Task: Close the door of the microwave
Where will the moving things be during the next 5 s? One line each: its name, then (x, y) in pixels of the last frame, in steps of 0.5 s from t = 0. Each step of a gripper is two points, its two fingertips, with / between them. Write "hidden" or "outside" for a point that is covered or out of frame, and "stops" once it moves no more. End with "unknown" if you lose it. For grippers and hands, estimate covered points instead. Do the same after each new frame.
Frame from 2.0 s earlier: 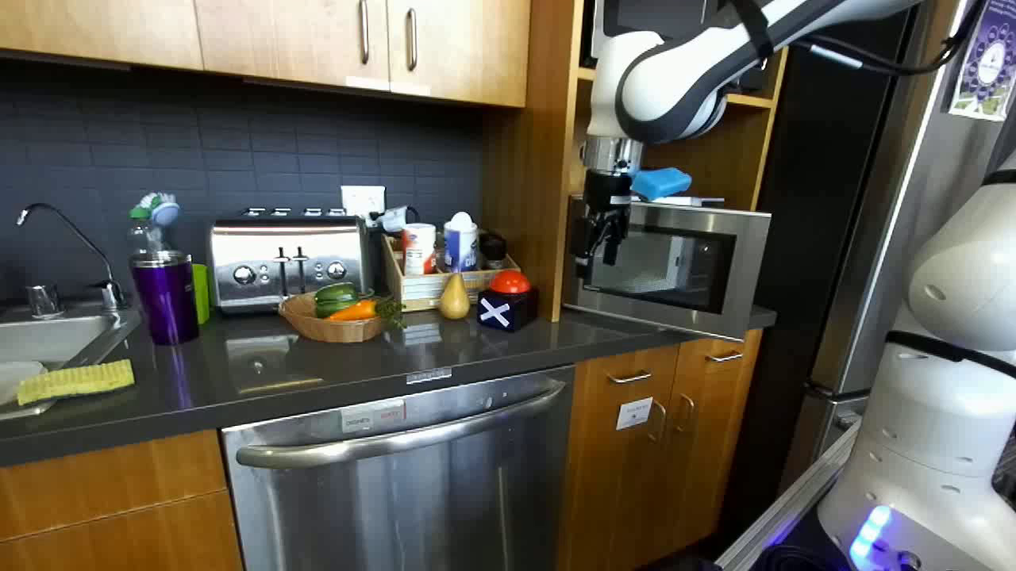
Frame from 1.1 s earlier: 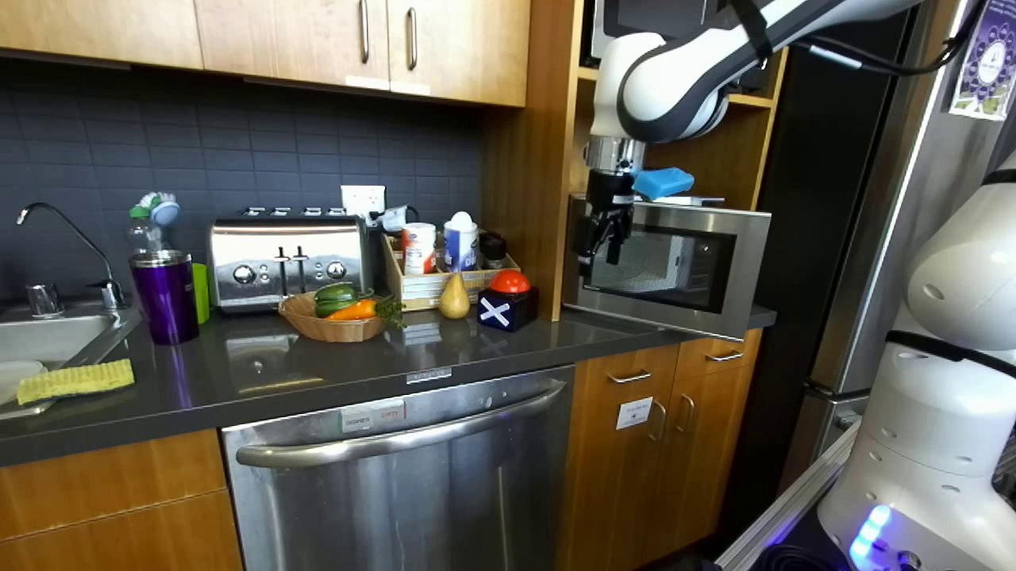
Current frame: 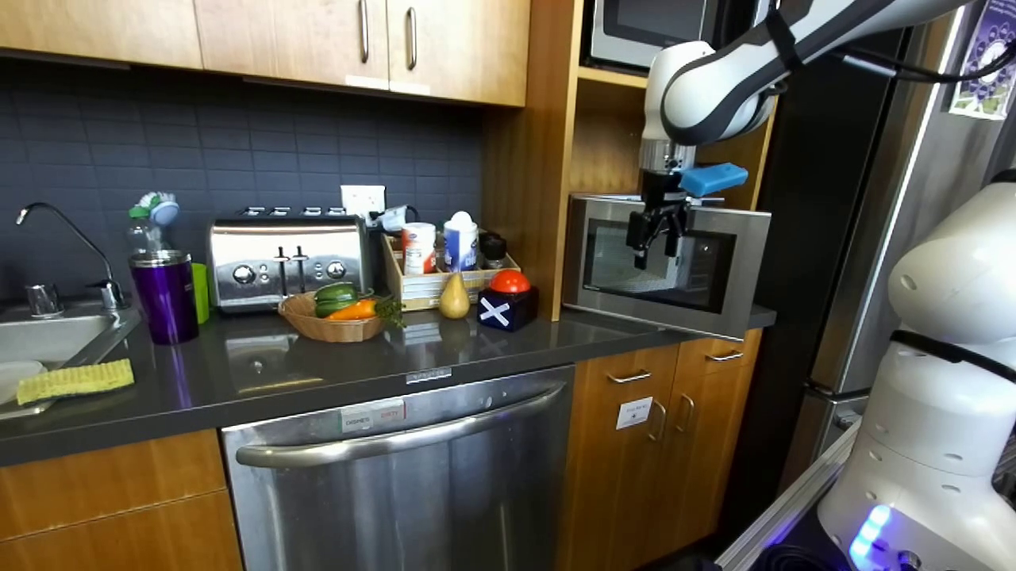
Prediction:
stainless steel microwave door: (664, 266) (664, 266) (664, 266) (664, 266) (662, 261) (656, 256) (649, 254) (646, 252) (644, 252) stops
gripper: (669, 258)/(641, 270) (696, 255)/(665, 264) (717, 252)/(683, 261) (715, 245)/(681, 255) (708, 228)/(675, 240) (693, 214)/(661, 226) (701, 216)/(667, 228) (705, 228)/(668, 239) (702, 250)/(664, 257) (700, 256)/(662, 259) (693, 244)/(656, 246)

